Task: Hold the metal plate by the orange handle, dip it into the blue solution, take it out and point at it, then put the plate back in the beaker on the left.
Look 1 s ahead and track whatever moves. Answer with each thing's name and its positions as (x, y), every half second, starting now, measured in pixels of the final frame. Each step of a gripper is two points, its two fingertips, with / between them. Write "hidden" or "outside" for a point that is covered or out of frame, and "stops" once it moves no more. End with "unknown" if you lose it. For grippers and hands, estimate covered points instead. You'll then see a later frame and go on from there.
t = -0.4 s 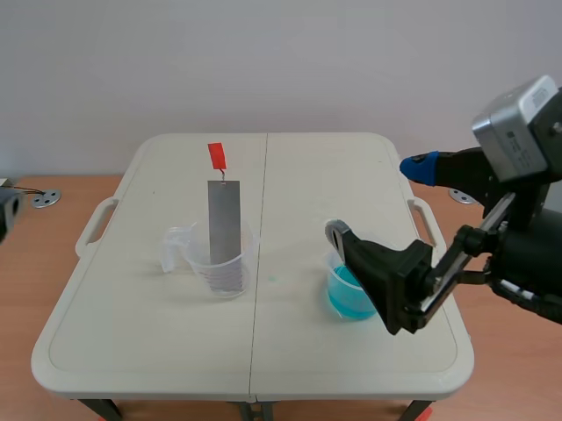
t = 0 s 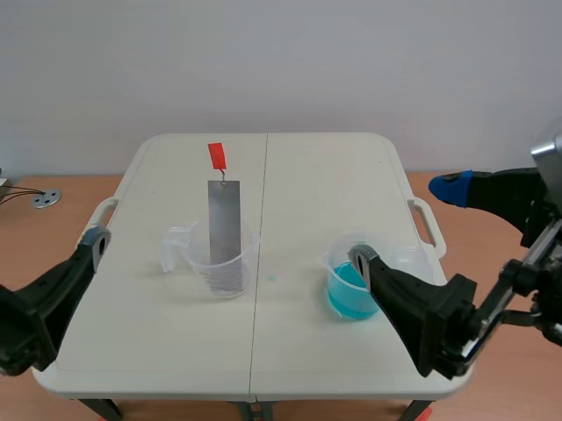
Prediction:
robot's left gripper: outside/(90, 228) (16, 156)/(115, 209) (17, 160)/(116, 213)
robot's right gripper: (369, 243)/(442, 186) (375, 258)/(450, 202) (375, 258)/(450, 202)

